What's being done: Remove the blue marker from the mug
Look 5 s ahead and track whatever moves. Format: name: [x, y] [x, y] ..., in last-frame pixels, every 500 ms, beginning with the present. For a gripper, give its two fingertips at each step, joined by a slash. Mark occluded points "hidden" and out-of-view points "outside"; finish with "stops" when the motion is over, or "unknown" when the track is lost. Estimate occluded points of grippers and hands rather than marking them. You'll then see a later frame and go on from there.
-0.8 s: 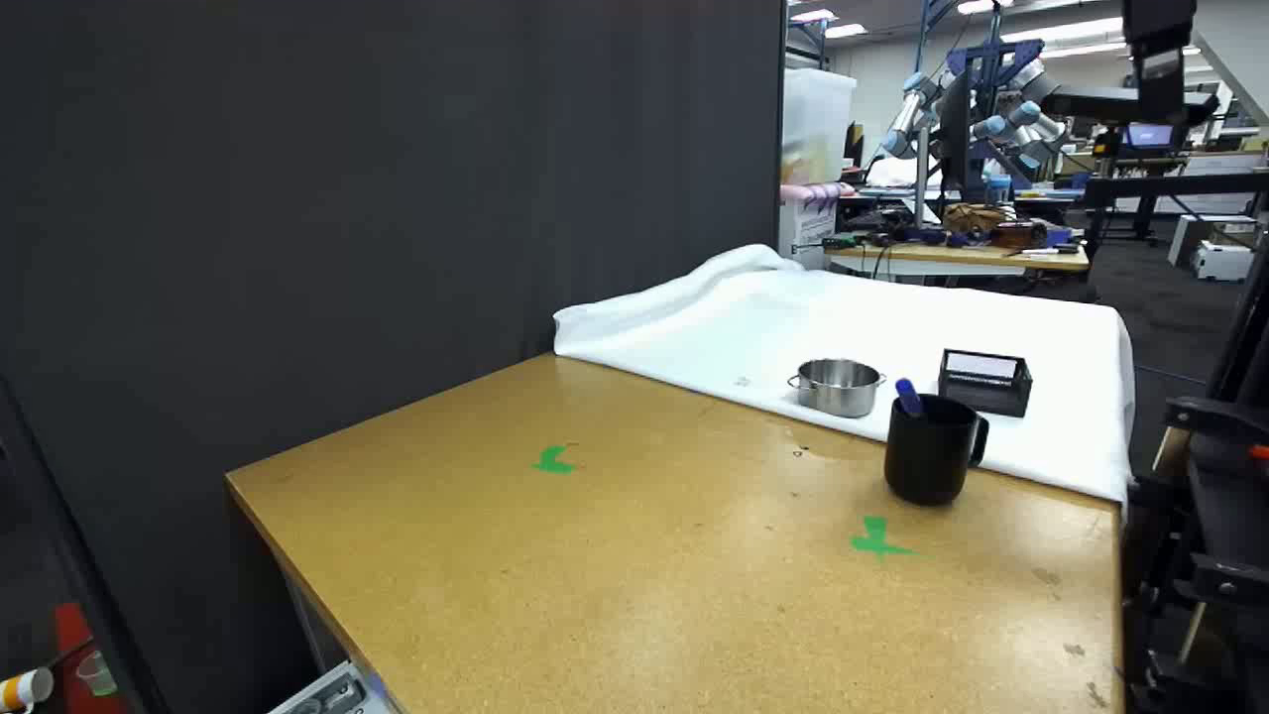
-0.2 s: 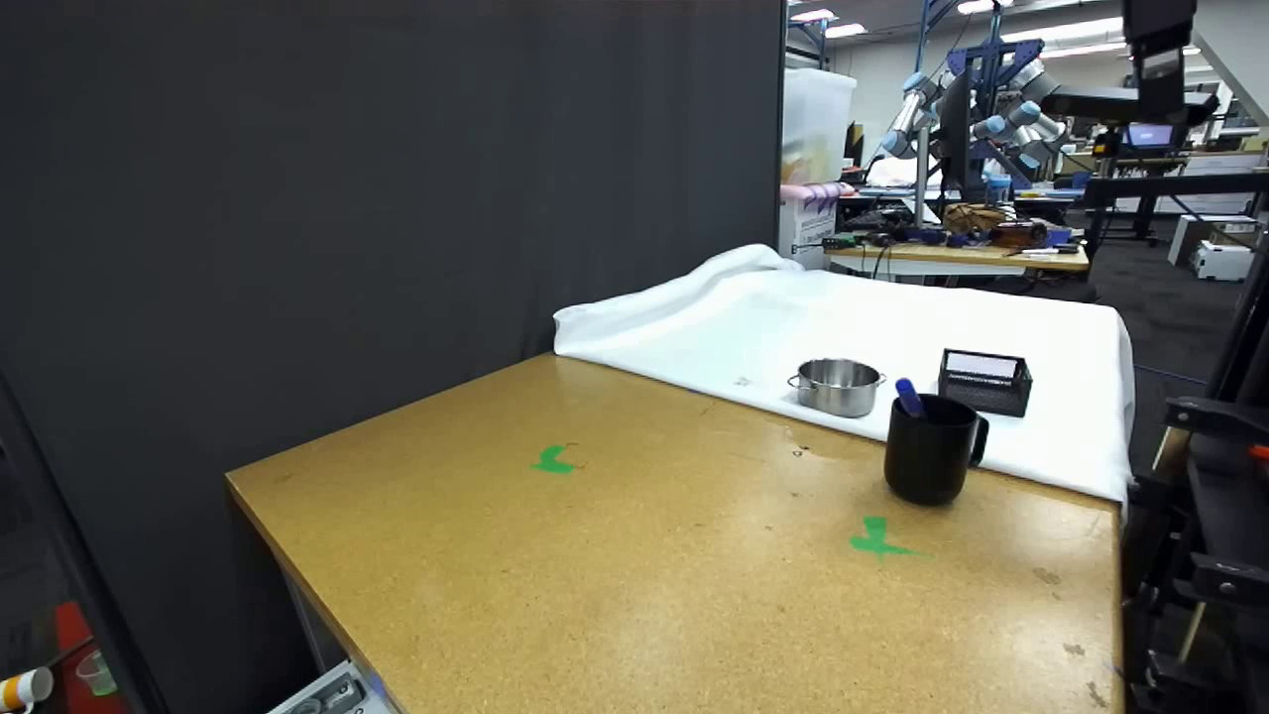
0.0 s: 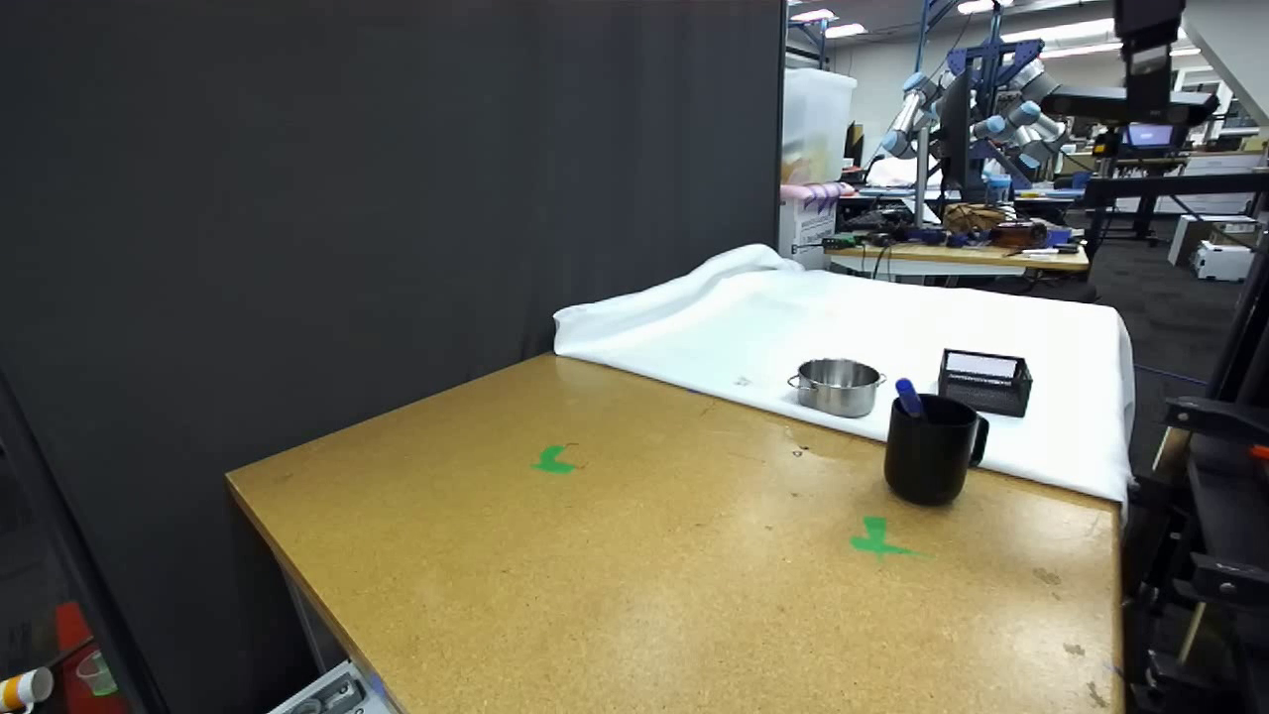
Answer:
gripper: [1138, 106]/[1144, 109] [1044, 110]/[1062, 103] [973, 186]/[1018, 180] [949, 238]/[1026, 241] [950, 298]/[1042, 306] [949, 301]/[1040, 309] [944, 304]/[1036, 314] [938, 329]/[1029, 347] [924, 355]/[1013, 380] [909, 374]/[989, 399] [882, 376]/[945, 398]

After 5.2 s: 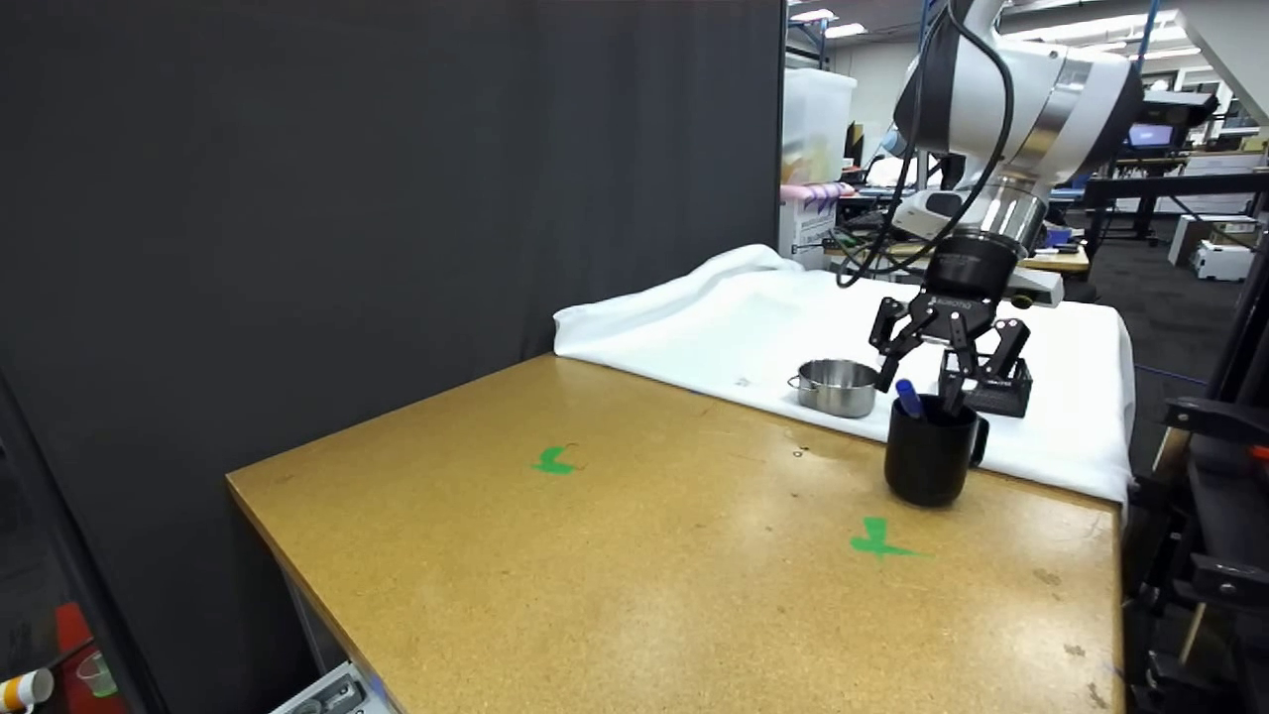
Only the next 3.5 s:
blue-capped marker: [926, 428] [919, 424] [908, 411] [913, 396] [917, 377] [912, 338] [957, 394] [1001, 450]
gripper: [886, 392]/[951, 413] [891, 407]/[924, 418] [893, 410]/[908, 415] [896, 405]/[910, 410] [903, 382]/[918, 386] [898, 341]/[914, 346] [944, 407]/[969, 413] [962, 479]/[989, 485]

